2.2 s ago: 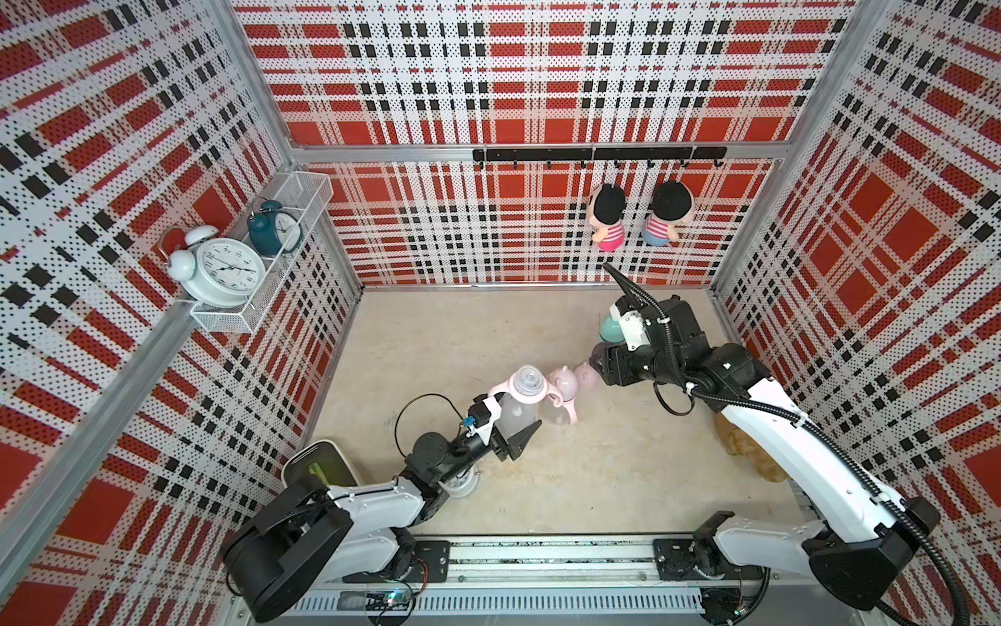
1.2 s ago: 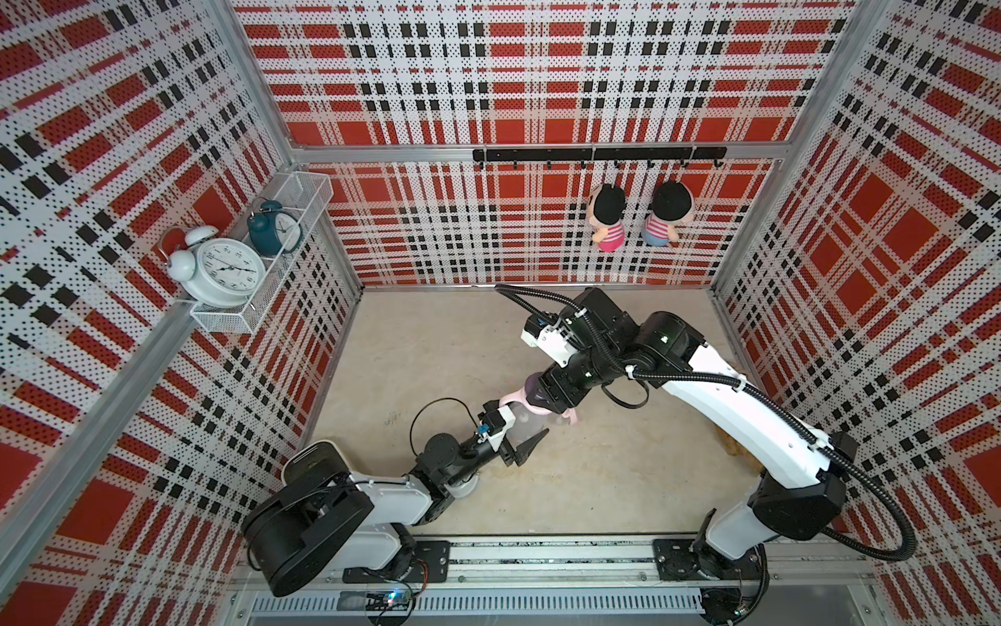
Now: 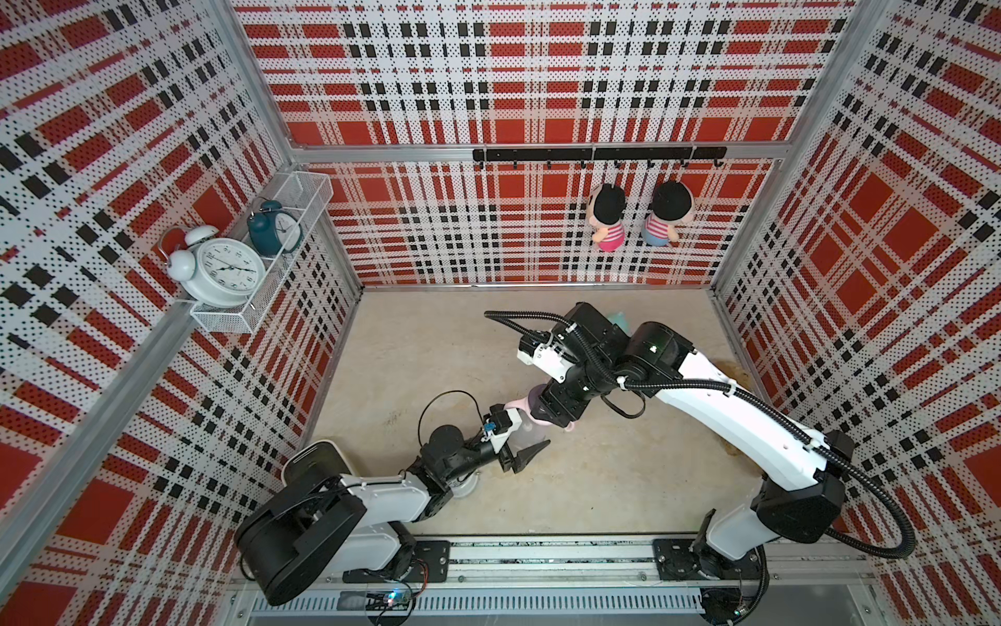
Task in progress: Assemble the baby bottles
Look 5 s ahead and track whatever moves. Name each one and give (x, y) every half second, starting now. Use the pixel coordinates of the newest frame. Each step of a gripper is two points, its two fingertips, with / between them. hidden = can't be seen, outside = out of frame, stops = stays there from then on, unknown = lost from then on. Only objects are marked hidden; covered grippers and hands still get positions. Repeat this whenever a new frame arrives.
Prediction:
clear bottle with pink handles: (530, 421) (519, 404) (515, 394) (518, 397) (521, 400) (524, 403) (526, 407) (525, 406) (520, 399) (507, 391) (513, 395)
purple nipple collar: (541, 399) hidden hidden hidden hidden (535, 373) (536, 376) (536, 375) (530, 367) (512, 360) (519, 367)
robot's left gripper: (531, 407)/(548, 440) (511, 390)/(539, 414) (502, 383)/(534, 401) (502, 381)/(535, 398) (508, 374)/(537, 396) (526, 387)/(546, 419) (532, 391)/(547, 425) (533, 390)/(548, 424) (524, 381)/(547, 409) (503, 375)/(534, 392) (510, 370)/(537, 394)
robot's right gripper: (534, 415)/(552, 391) (513, 385)/(540, 372) (507, 369)/(539, 362) (499, 359)/(539, 351) (520, 379)/(557, 359) (525, 388)/(550, 356) (520, 393)/(539, 361) (522, 387)/(539, 361) (515, 373)/(537, 352) (496, 359)/(524, 349) (506, 369)/(540, 345)

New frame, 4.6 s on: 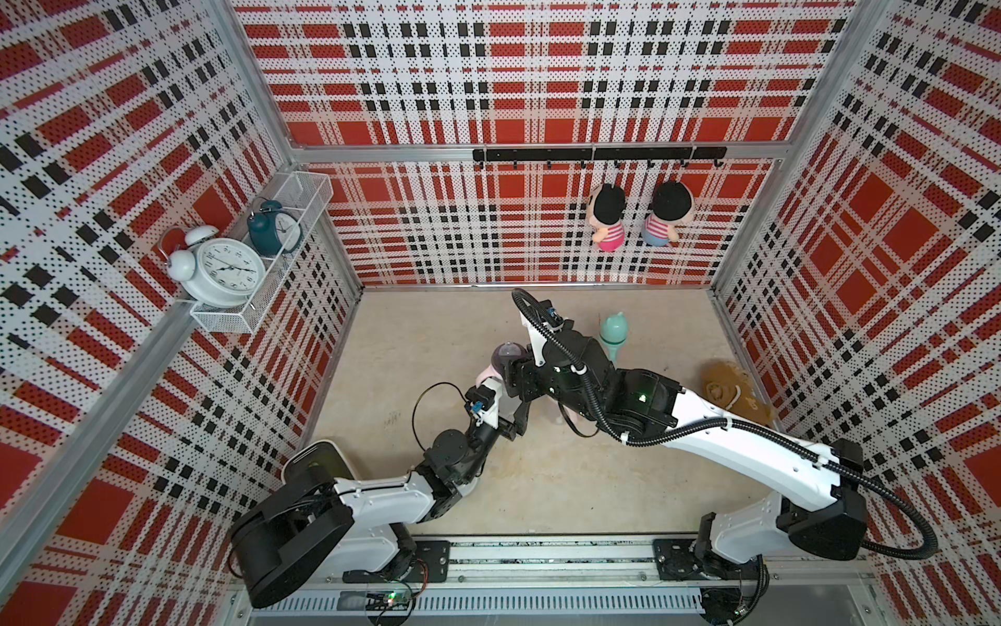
clear bottle with pink handles: (504, 390) (515, 397) (525, 403) (527, 403) (527, 401) (544, 388) (591, 363) (622, 366) (629, 393) stops
purple nipple collar: (508, 358) (521, 370) (532, 378) (535, 375) (535, 373) (556, 360) (601, 343) (627, 352) (631, 381) stops
robot's left gripper: (500, 373)/(532, 390) (517, 374)/(541, 402) (532, 385)/(550, 419) (535, 384)/(552, 416) (535, 384)/(553, 417) (529, 370)/(555, 406) (520, 366)/(548, 397) stops
robot's right gripper: (495, 361)/(526, 350) (519, 365)/(550, 337) (524, 391)/(545, 356) (516, 398)/(536, 370) (517, 393)/(535, 369) (538, 371)/(561, 352) (579, 332)/(608, 321) (609, 359)/(639, 353) (613, 386)/(642, 383) (622, 379)/(650, 380) (616, 385)/(644, 385)

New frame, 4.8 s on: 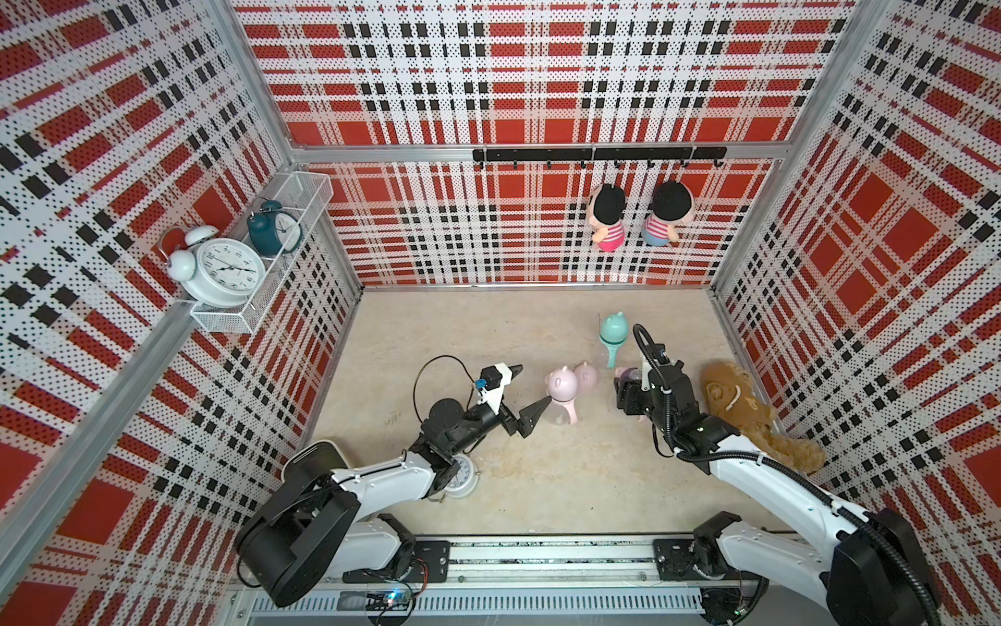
robot's right gripper: (617, 380)/(645, 380) (615, 386)/(645, 385) (617, 373)/(653, 372) (610, 356)/(646, 351) (584, 360)/(613, 351) (575, 362)/(599, 357) (575, 371)/(599, 367) (577, 374)/(601, 371) (574, 375)/(599, 374) stops

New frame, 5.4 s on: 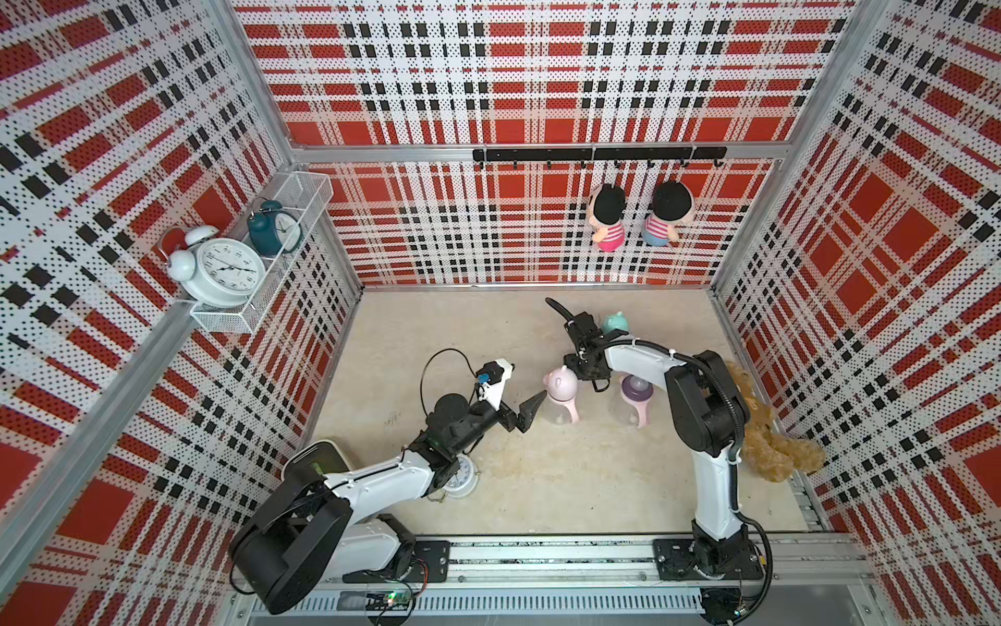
robot's right gripper: (570, 373)/(593, 371) (566, 365)/(590, 361) (568, 340)/(595, 337) (598, 336)/(628, 333) (627, 376)/(659, 373) (627, 381)/(659, 378) stops

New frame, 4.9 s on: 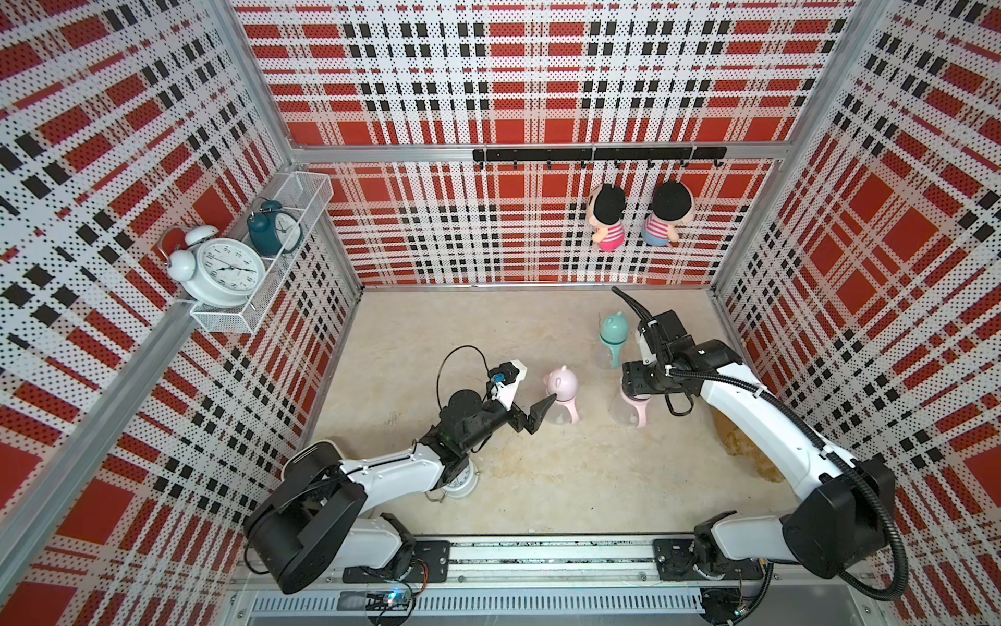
robot's left gripper: (526, 369)/(555, 397) (526, 369)/(556, 397) (526, 369)/(556, 397) (526, 369)/(556, 397) (526, 369)/(556, 397) (526, 369)/(556, 398) (526, 369)/(555, 397) (489, 313)/(524, 328) (395, 348)/(433, 343) (389, 370)/(427, 364) (384, 368)/(425, 364)
robot's right gripper: (625, 382)/(656, 380) (625, 382)/(655, 380) (625, 384)/(655, 382) (625, 386)/(656, 384) (624, 386)/(655, 384) (623, 387)/(655, 385) (619, 374)/(655, 372) (668, 330)/(714, 338) (685, 347)/(727, 361) (676, 363)/(718, 373) (671, 369)/(711, 378)

